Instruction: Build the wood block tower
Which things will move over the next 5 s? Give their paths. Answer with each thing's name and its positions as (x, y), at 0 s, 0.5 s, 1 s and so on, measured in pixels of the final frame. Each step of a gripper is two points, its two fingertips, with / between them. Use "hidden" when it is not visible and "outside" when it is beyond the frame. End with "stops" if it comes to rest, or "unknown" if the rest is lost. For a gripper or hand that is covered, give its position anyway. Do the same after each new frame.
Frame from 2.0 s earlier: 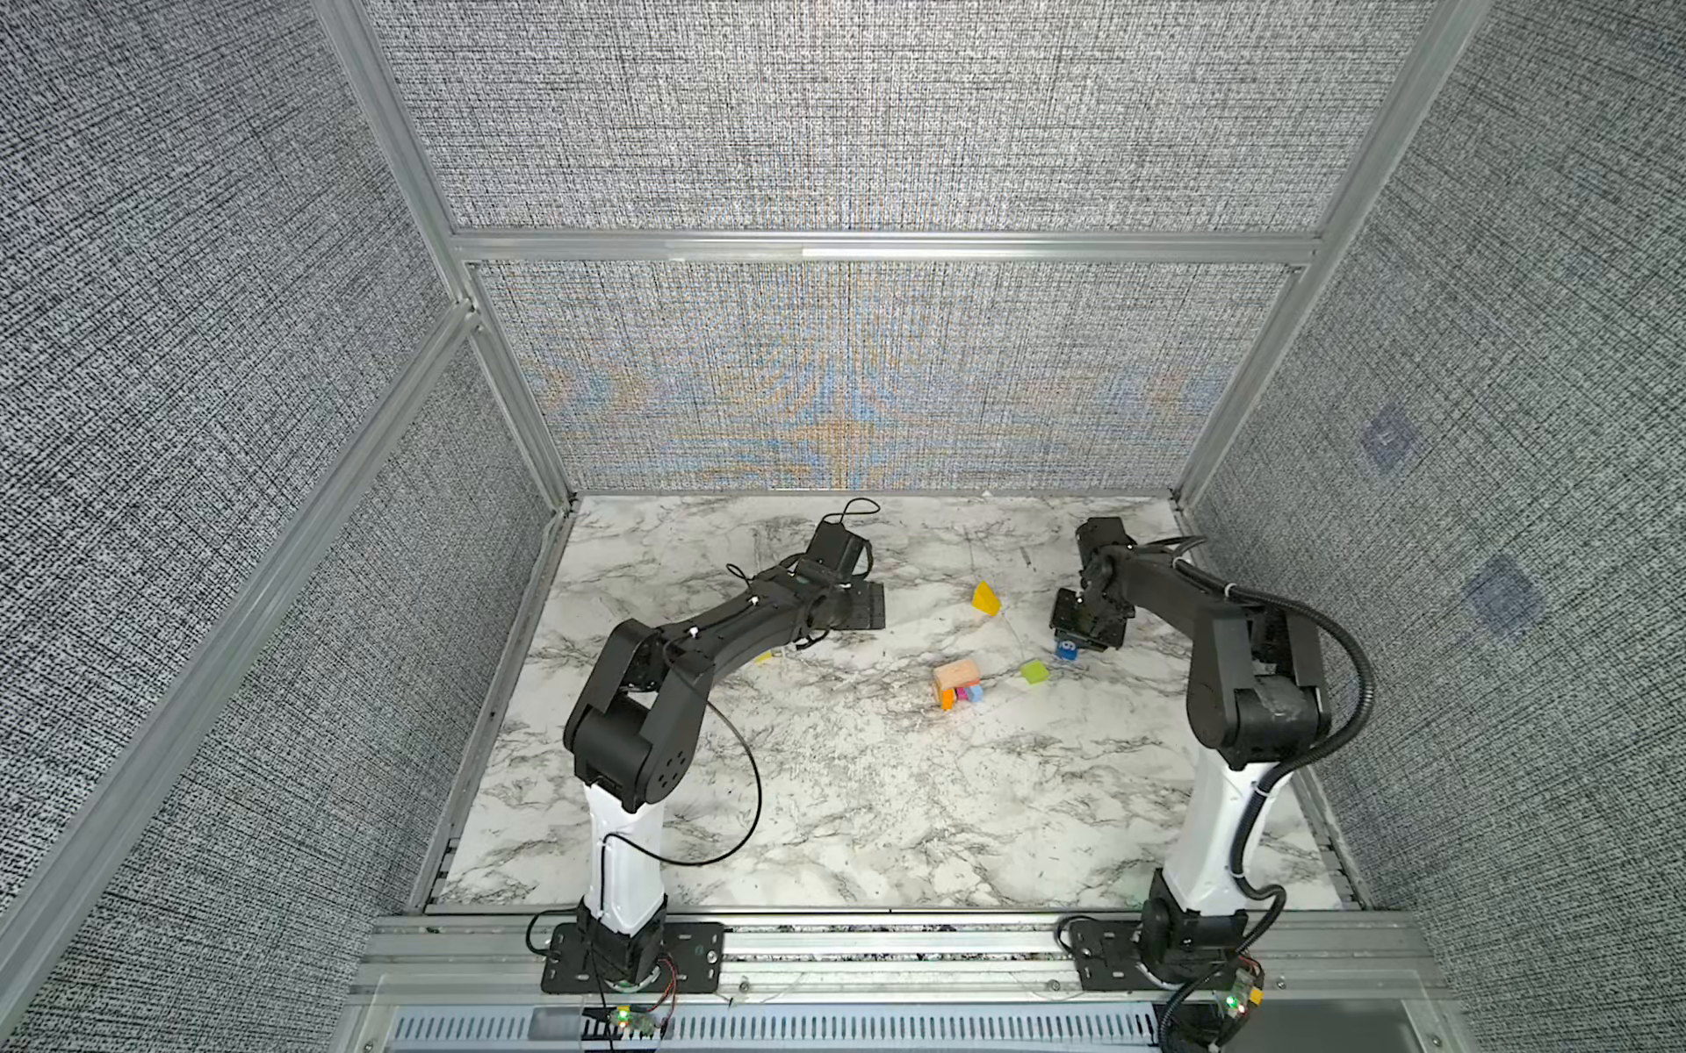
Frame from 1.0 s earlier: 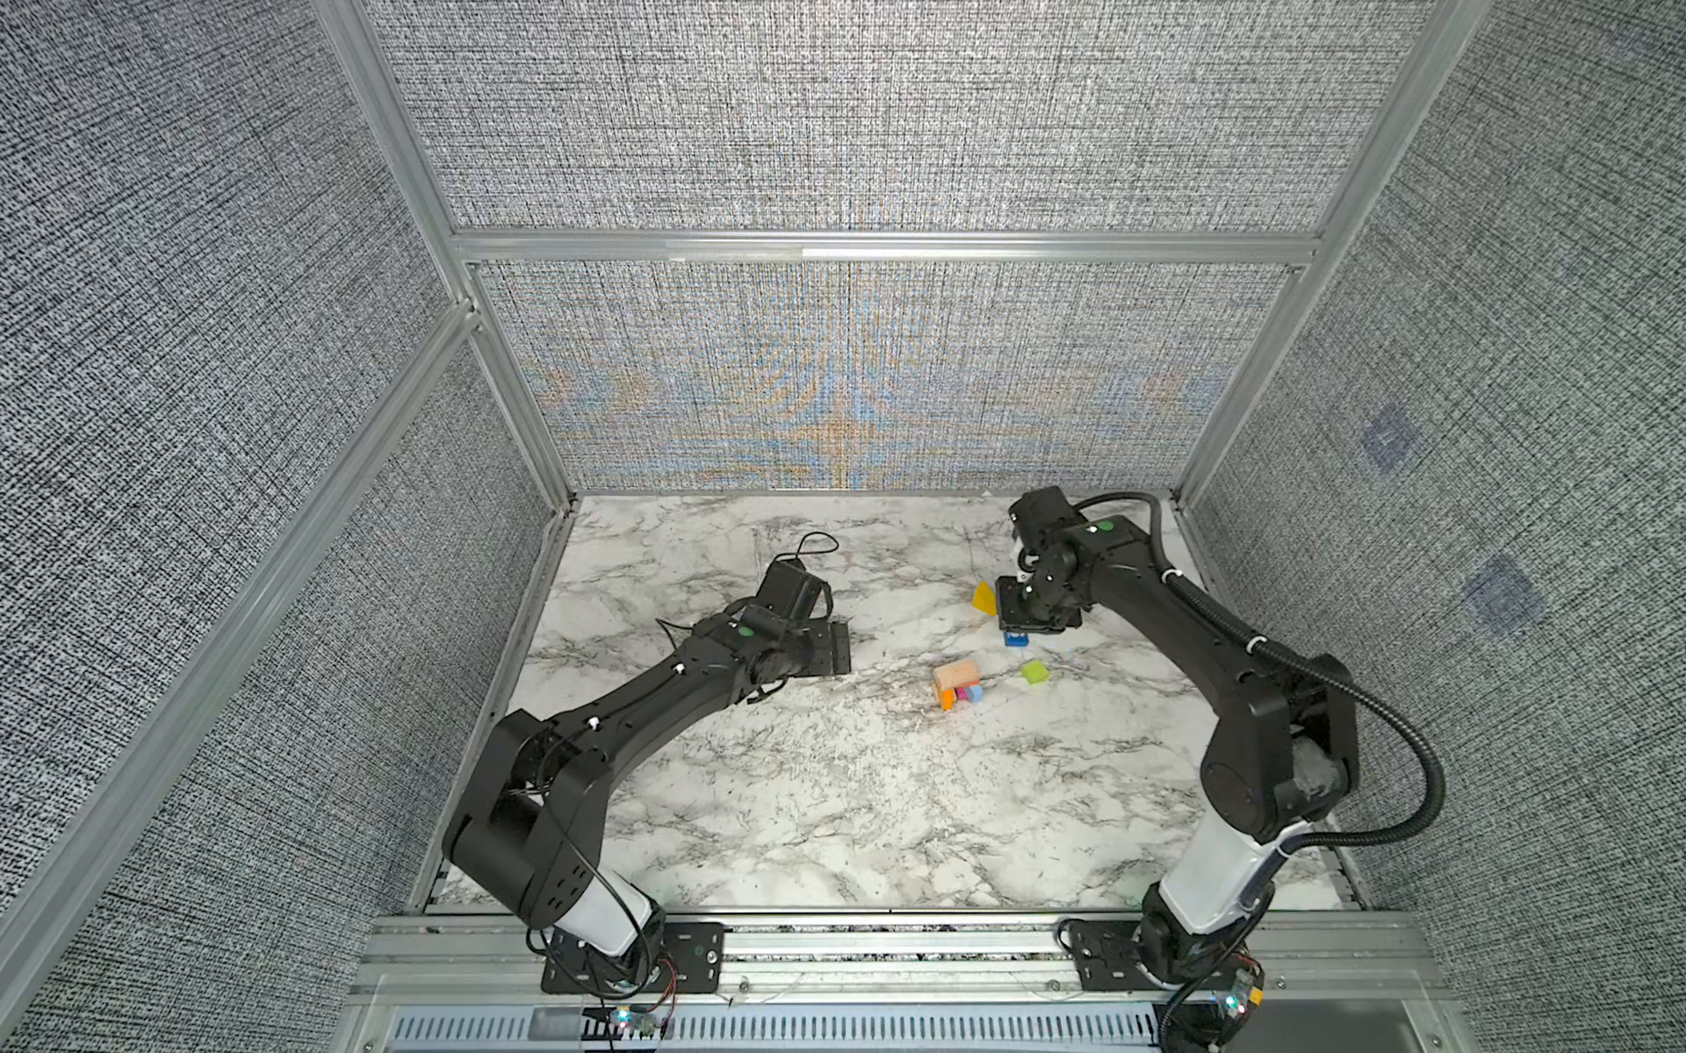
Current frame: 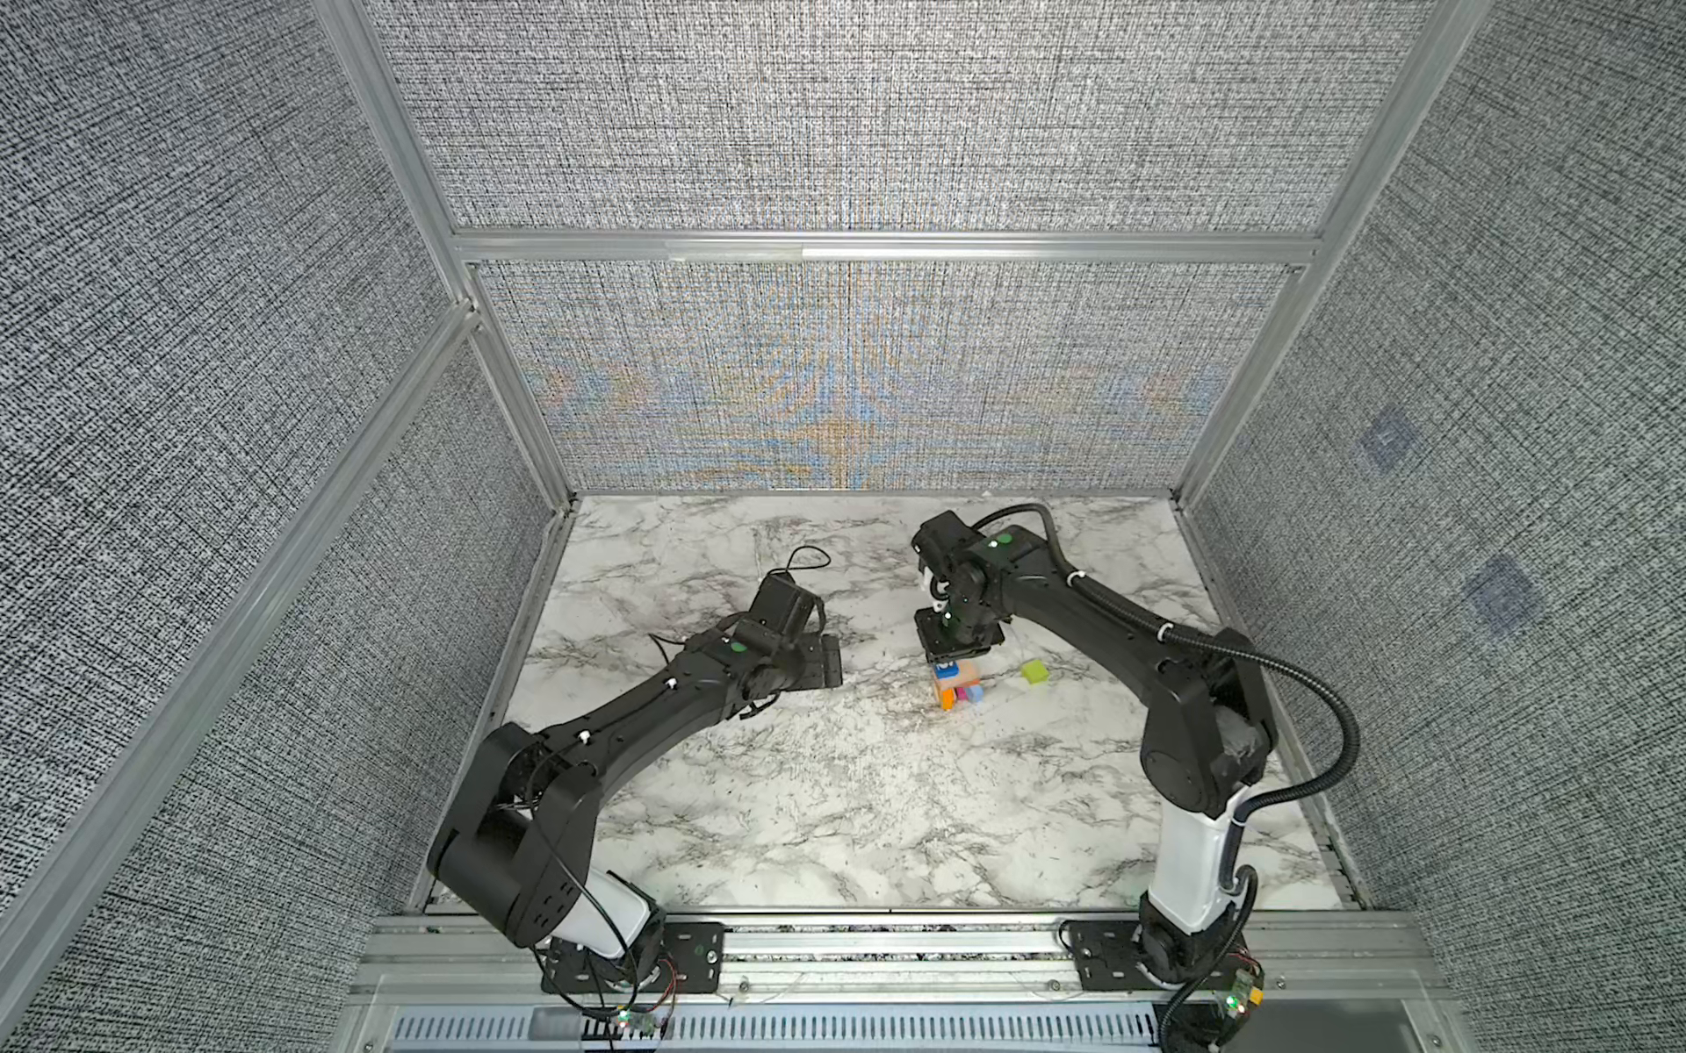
robot's right gripper: (932, 658)/(950, 654) (932, 658)/(950, 654) (934, 660)/(953, 655) (934, 661)/(954, 657) (933, 663)/(955, 658) (929, 659)/(963, 652) (960, 636)/(993, 630) (1018, 652)/(1055, 657) (1014, 662)/(1056, 667) stops

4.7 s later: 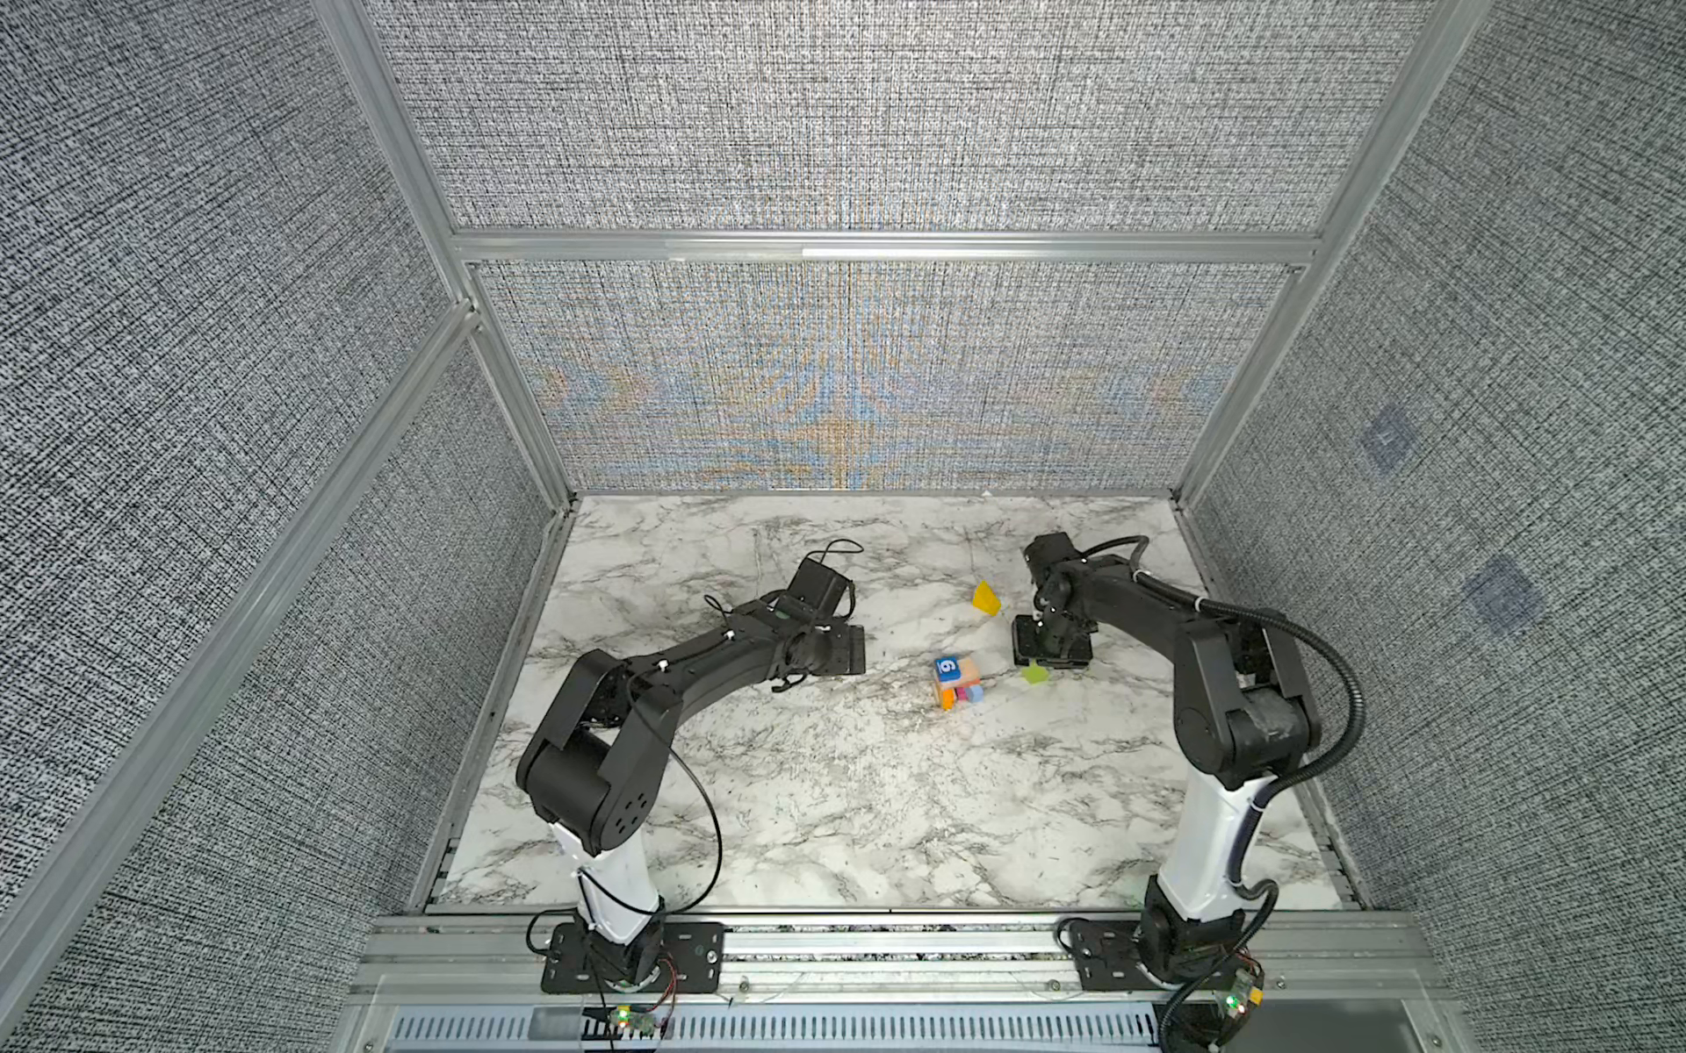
lime green cube: (1035, 671) (1037, 673) (1040, 670) (1031, 659) (1006, 653) (981, 661) stops
robot's left gripper: (803, 657)/(859, 655) (802, 655)/(857, 653) (802, 653)/(857, 651) (795, 656)/(852, 654) (788, 664)/(845, 662) (784, 670)/(841, 667) (783, 670)/(840, 667) (783, 669)/(840, 667) (782, 667)/(840, 664) (754, 652)/(815, 647) (718, 642)/(778, 633)
robot's right gripper: (1019, 663)/(1055, 665) (1024, 667)/(1048, 668) (1028, 664)/(1046, 665) (1022, 648)/(1040, 649) (992, 639)/(1011, 638) (967, 650)/(985, 649) (957, 655)/(975, 653) (953, 654)/(979, 651) (951, 645)/(989, 640) (958, 634)/(1000, 627) (966, 639)/(1009, 633)

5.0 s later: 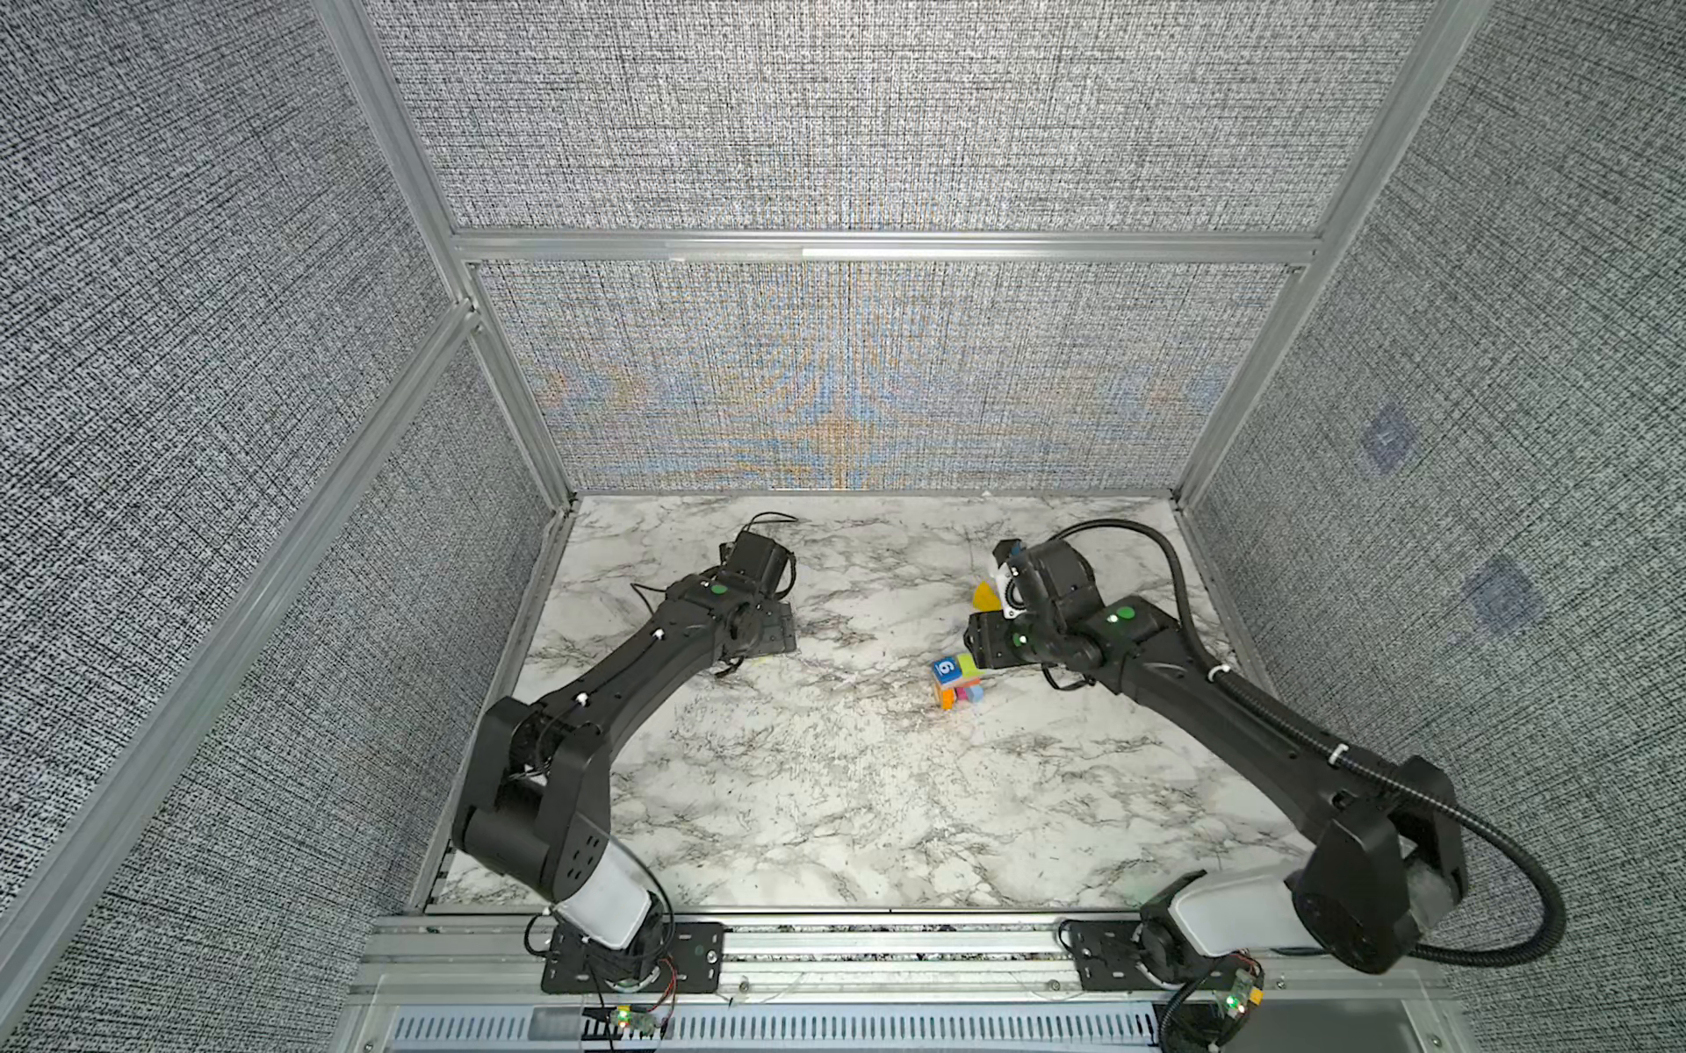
robot's left gripper: (718, 642)/(778, 633) (722, 637)/(778, 629) (733, 640)/(777, 632) (742, 650)/(771, 644) (751, 642)/(769, 638) (780, 629)/(799, 627) (851, 618)/(871, 620) (907, 626)/(928, 631) (941, 639)/(961, 645) stops
robot's right gripper: (966, 639)/(1009, 633) (983, 623)/(1047, 626) (1003, 613)/(1064, 623) (1001, 614)/(1062, 625) (1003, 612)/(1062, 623) (1007, 612)/(1062, 627) (1010, 614)/(1063, 633) (1019, 614)/(1071, 637) stops

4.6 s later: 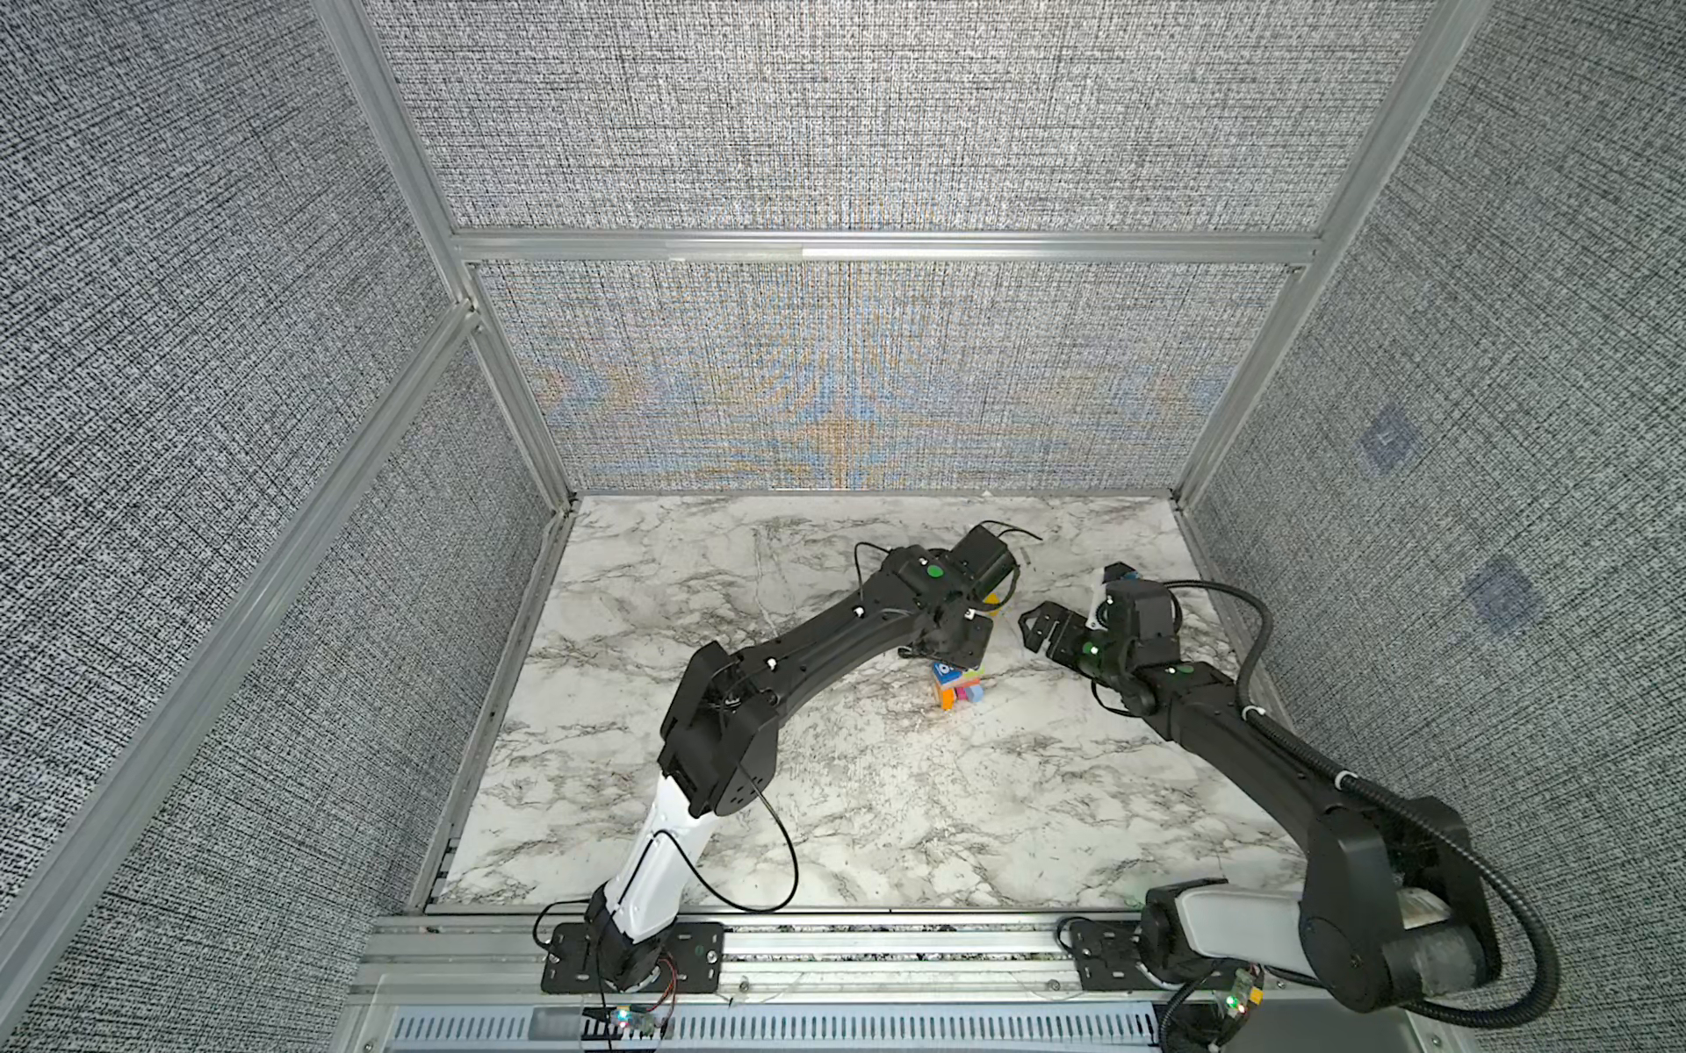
robot's left gripper: (946, 648)/(965, 655) (947, 650)/(966, 657) (945, 649)/(966, 657) (940, 642)/(982, 656) (874, 633)/(943, 656) (802, 637)/(868, 640) (795, 639)/(854, 634) stops
robot's right gripper: (1021, 619)/(1072, 644) (1019, 620)/(1069, 645) (1018, 621)/(1069, 646) (1018, 623)/(1068, 648) (1008, 615)/(1039, 628) (996, 598)/(1032, 605) (977, 596)/(1013, 590) (977, 600)/(1004, 593) (976, 599)/(999, 592) (972, 593)/(991, 586) (974, 589)/(988, 584)

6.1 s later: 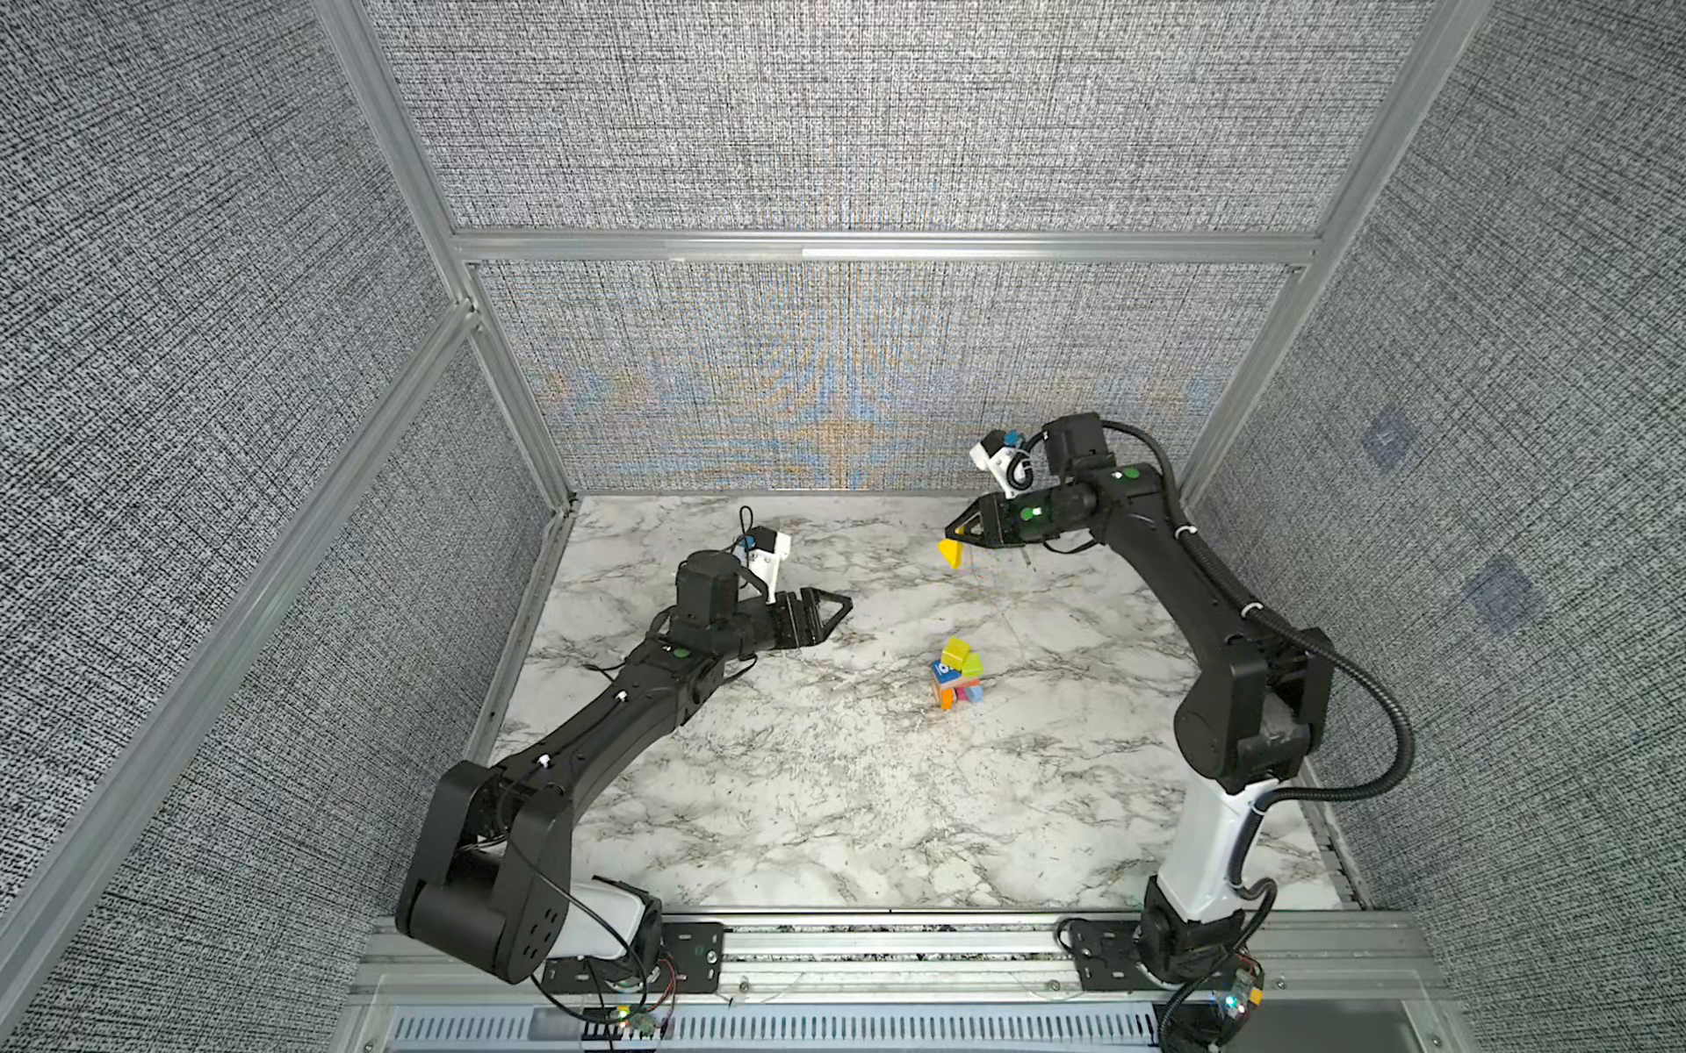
orange-yellow triangular block: (951, 553) (928, 554) (912, 558) (908, 564) (904, 568) (904, 569) (904, 569) (918, 573) (940, 595) (962, 616) (972, 634)
robot's left gripper: (816, 608)/(849, 604) (856, 562)/(875, 566) (876, 550)/(890, 556) (886, 550)/(896, 559) (888, 553)/(897, 561) (892, 554)/(899, 560) (893, 557)/(898, 562) (905, 558)/(915, 564) (931, 583)/(945, 592) (951, 602)/(965, 614) (961, 624)/(974, 637)
robot's right gripper: (949, 532)/(960, 532) (921, 537)/(929, 538) (913, 538)/(918, 540) (905, 543)/(910, 545) (899, 548)/(904, 549) (898, 549)/(903, 550) (898, 550)/(910, 552) (936, 543)/(958, 547) (1003, 603)/(1034, 618) (1040, 648)/(1076, 667) (1050, 644)/(1095, 673)

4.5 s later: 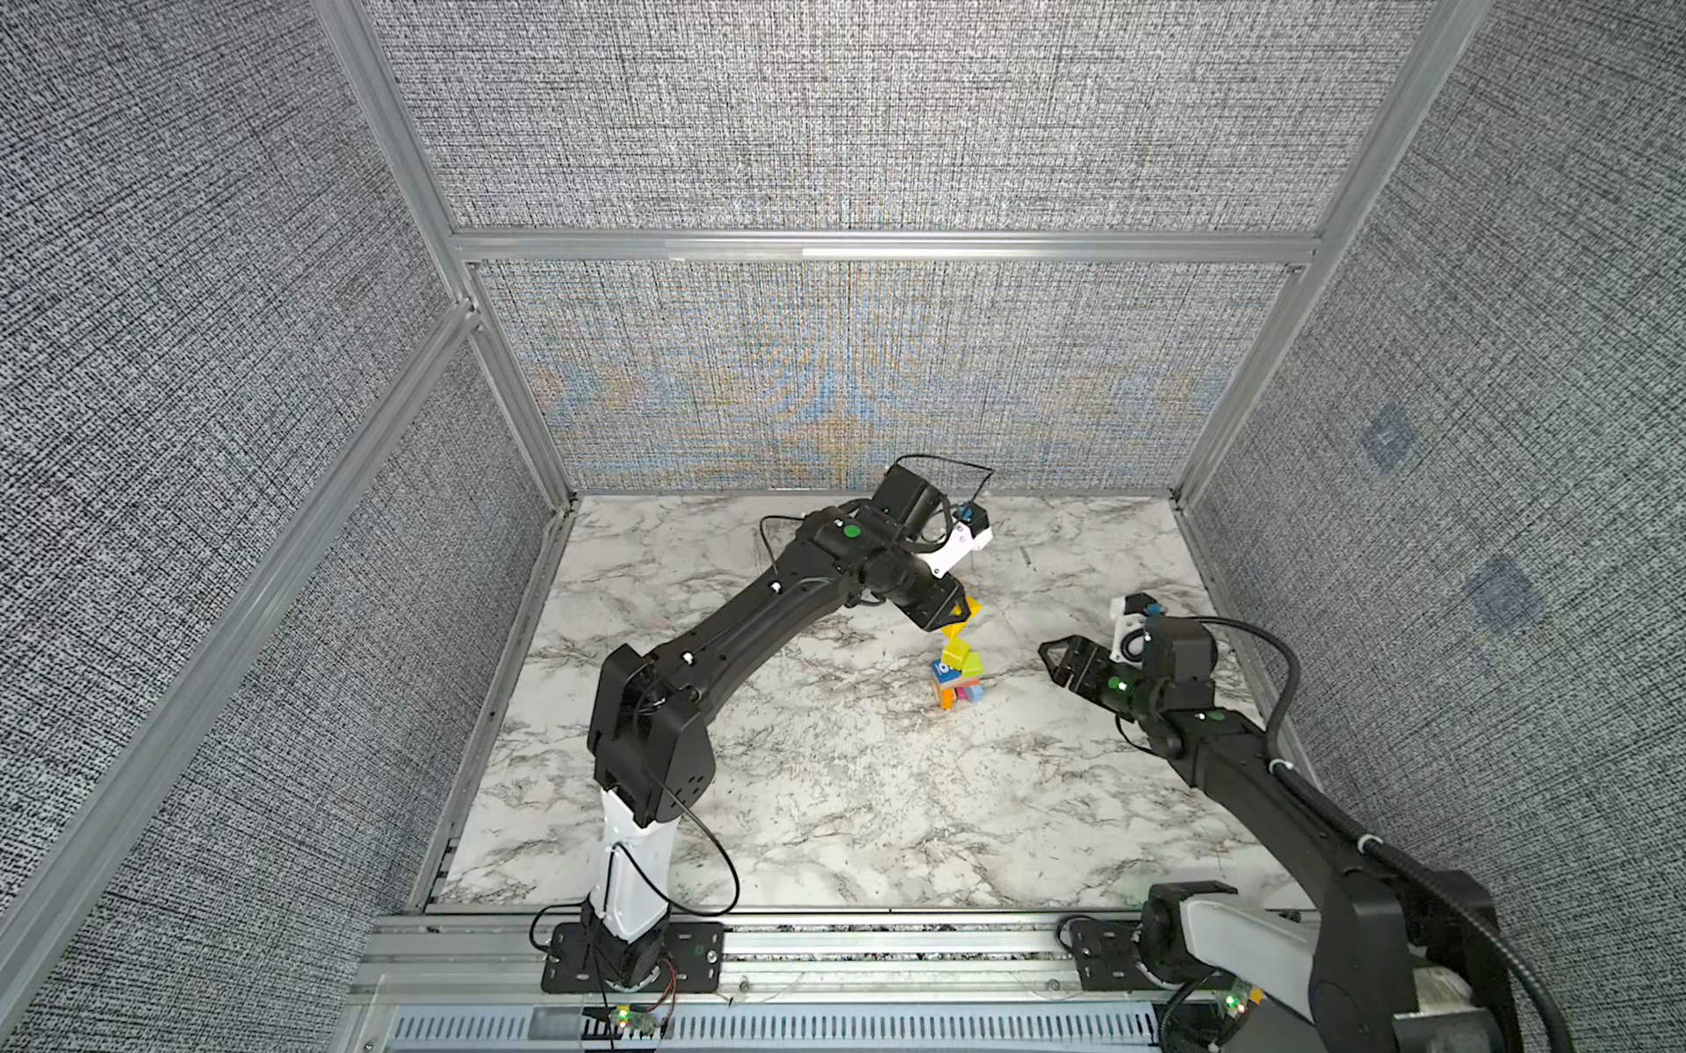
robot's left gripper: (951, 602)/(965, 614) (961, 623)/(974, 637) (961, 625)/(974, 639) (956, 625)/(969, 639) (954, 630)/(967, 644) (953, 632)/(967, 647) (955, 633)/(968, 648) (949, 623)/(978, 656) (942, 586)/(988, 638) (831, 555)/(895, 603) (615, 621)/(692, 609)
robot's right gripper: (1040, 648)/(1076, 667) (1050, 644)/(1095, 673) (1053, 639)/(1096, 668) (1053, 640)/(1096, 670) (1053, 641)/(1095, 672) (1052, 640)/(1094, 671) (1052, 640)/(1093, 671) (1050, 641)/(1090, 672) (1056, 632)/(1097, 662) (1089, 624)/(1143, 647) (1075, 660)/(1134, 672)

